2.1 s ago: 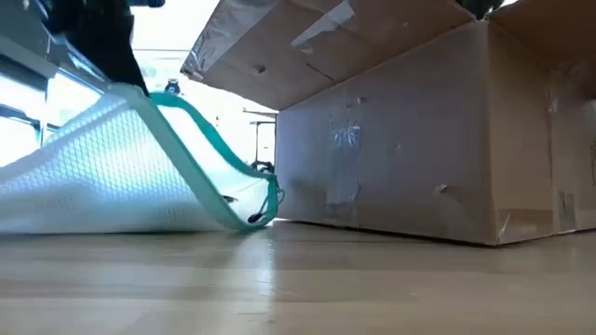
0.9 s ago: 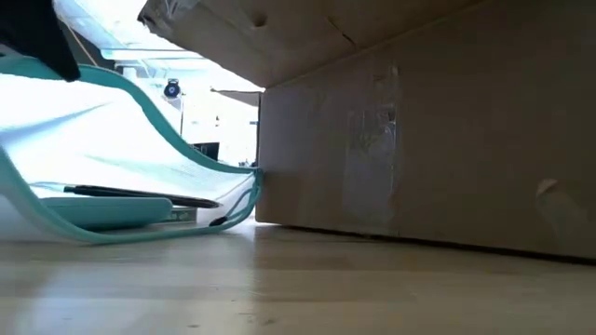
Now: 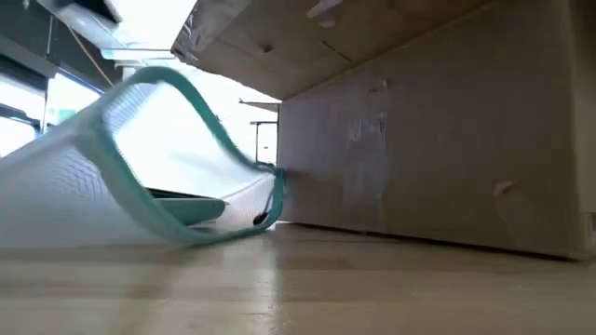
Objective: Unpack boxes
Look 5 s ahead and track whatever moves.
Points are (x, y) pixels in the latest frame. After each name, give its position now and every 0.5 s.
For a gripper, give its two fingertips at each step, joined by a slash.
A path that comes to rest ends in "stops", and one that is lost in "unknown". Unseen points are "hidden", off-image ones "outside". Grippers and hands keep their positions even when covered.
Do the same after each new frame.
white mesh pouch with teal zipper: (126, 167) (128, 170) (128, 171) (128, 171) (128, 171) (128, 171) (128, 171) (128, 171) (131, 172) (134, 174) (137, 176)
robot's left gripper: (120, 22)/outside outside outside outside outside outside outside outside outside outside outside
robot's right gripper: outside outside outside outside outside/(374, 5) outside outside outside outside outside outside

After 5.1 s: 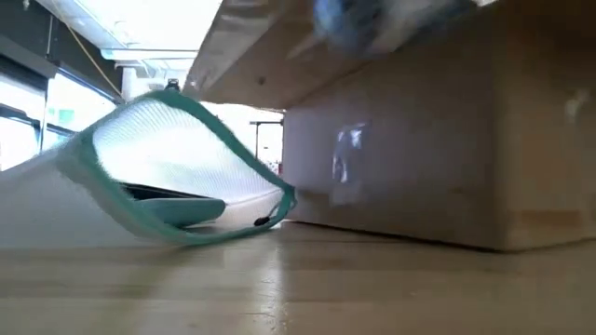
white mesh pouch with teal zipper: (138, 177) (139, 181) (136, 175) (128, 167) (122, 161) (123, 168) (123, 171) (123, 167) (123, 177) (135, 200) (126, 184)
open cardboard box: (430, 125) (436, 145) (434, 146) (426, 141) (420, 132) stops
blue patterned round tin: (363, 17) (291, 80) (180, 116) (126, 150) (119, 173) (118, 178) (117, 179) (117, 179) (117, 179) (126, 179) (140, 179)
flat teal case: (158, 210) (158, 210) (158, 210) (143, 211) (134, 212) (129, 213) (128, 213) (128, 213) (125, 213) (128, 213) (98, 191)
robot's left gripper: outside outside outside outside outside outside outside (17, 128)/outside (9, 136)/outside (19, 281)/outside (37, 149)/(34, 149)
robot's right gripper: outside/(357, 1) (241, 21)/(242, 38) (169, 163)/(184, 161) (96, 190)/(103, 161) (107, 196)/(121, 160) (128, 152)/(135, 115) (355, 139)/(313, 100) (424, 115)/(392, 79) (406, 111)/(380, 77) (397, 107)/(374, 73) (503, 47)/(466, 21)

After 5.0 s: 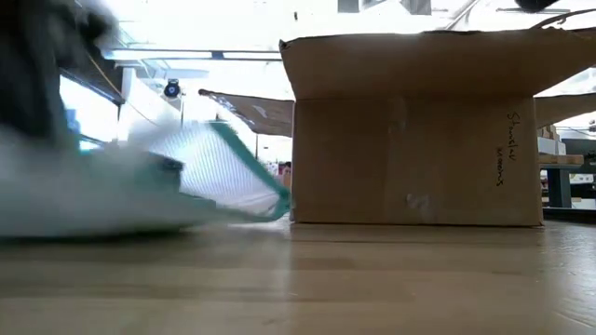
white mesh pouch with teal zipper: (126, 184) (110, 178) (96, 171) (91, 167) (105, 152) (202, 111) (246, 124) (245, 118) (230, 111) (239, 108) (230, 107)
blue patterned round tin: (140, 179) (134, 205) (128, 226) (123, 225) (122, 216) hidden (352, 8) (342, 35) (284, 23) (263, 8) (265, 6)
flat teal case: (98, 191) (59, 180) (26, 176) (23, 182) (35, 155) (97, 70) (159, 107) (210, 107) (152, 107) (143, 107) (149, 106)
green card box with white border: hidden hidden hidden hidden hidden (294, 79) (384, 130) (379, 151) (357, 127) (363, 100) (368, 91)
small white carton: hidden hidden hidden hidden hidden hidden hidden (138, 191) (60, 180) (44, 188) (56, 198)
robot's left gripper: (37, 149)/(34, 149) outside outside outside outside outside outside outside outside outside outside
robot's right gripper: (503, 47)/(466, 21) (506, 101)/(428, 63) (266, 245)/(244, 196) (258, 260)/(223, 199) (236, 180)/(235, 178) outside outside (408, 2)/(408, 2) outside outside outside

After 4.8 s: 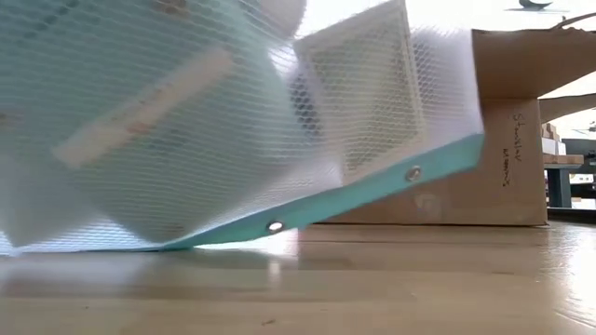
white mesh pouch with teal zipper: (223, 107) (240, 107) (256, 107) (260, 103) (250, 105) (256, 118) (278, 118) (292, 107) (303, 107) (299, 111) (305, 106)
blue patterned round tin: (265, 6) hidden hidden hidden hidden hidden hidden hidden (168, 74) (154, 78) (154, 70)
flat teal case: (144, 107) (157, 105) (169, 103) (177, 97) (173, 100) (175, 118) (194, 120) (194, 119) (163, 126) (154, 126) (155, 111)
green card box with white border: (360, 90) (379, 91) (398, 92) (408, 82) (414, 89) (444, 130) (476, 135) (455, 128) (382, 149) (365, 146) (378, 103)
small white carton: (45, 197) (72, 199) (100, 202) (110, 199) (101, 194) hidden hidden hidden hidden hidden hidden

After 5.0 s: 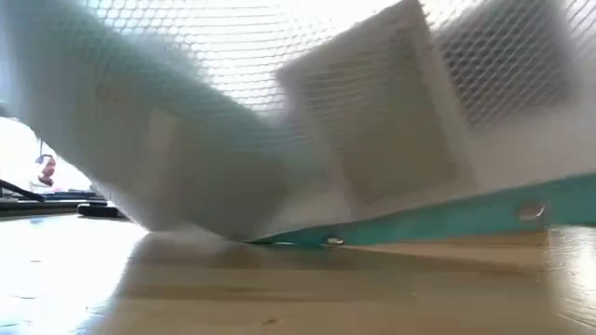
white mesh pouch with teal zipper: (307, 107) (272, 94) (266, 91) (261, 89) (301, 94) (355, 102) (325, 118) (289, 135) (260, 169) (208, 192) (126, 191)
flat teal case: (154, 112) (171, 99) (183, 91) (195, 84) (243, 92) (308, 97) (302, 125) (292, 155) hidden hidden hidden
green card box with white border: (377, 107) (386, 46) (399, 35) (413, 28) (464, 35) (531, 41) hidden hidden hidden hidden hidden
small white carton: hidden (154, 195) (156, 192) (158, 189) (195, 190) (244, 191) hidden hidden hidden hidden hidden
robot's left gripper: outside outside outside outside outside outside outside outside outside (130, 230)/(130, 230) outside

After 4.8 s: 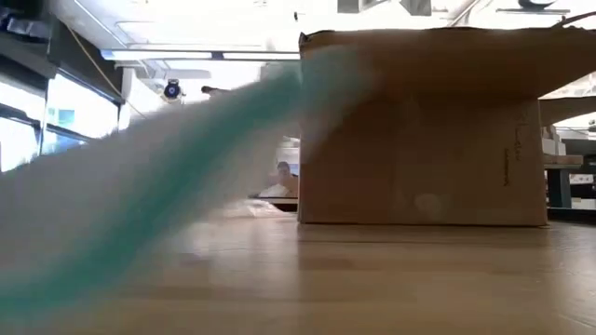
white mesh pouch with teal zipper: (140, 186) (98, 200) stops
open cardboard box: (423, 128) (423, 128) (426, 127) (429, 125) (429, 120) (429, 120) (426, 120) (433, 122) stops
clear plastic packing wrap: hidden hidden hidden hidden hidden hidden (130, 123) (188, 147) (200, 192) stops
robot's left gripper: outside outside outside outside outside outside outside outside outside outside (263, 90)/(239, 113)
robot's right gripper: outside outside (417, 84)/(406, 82) (425, 186)/(418, 185) outside outside (176, 100)/(179, 101) (192, 69)/(204, 78) outside outside outside

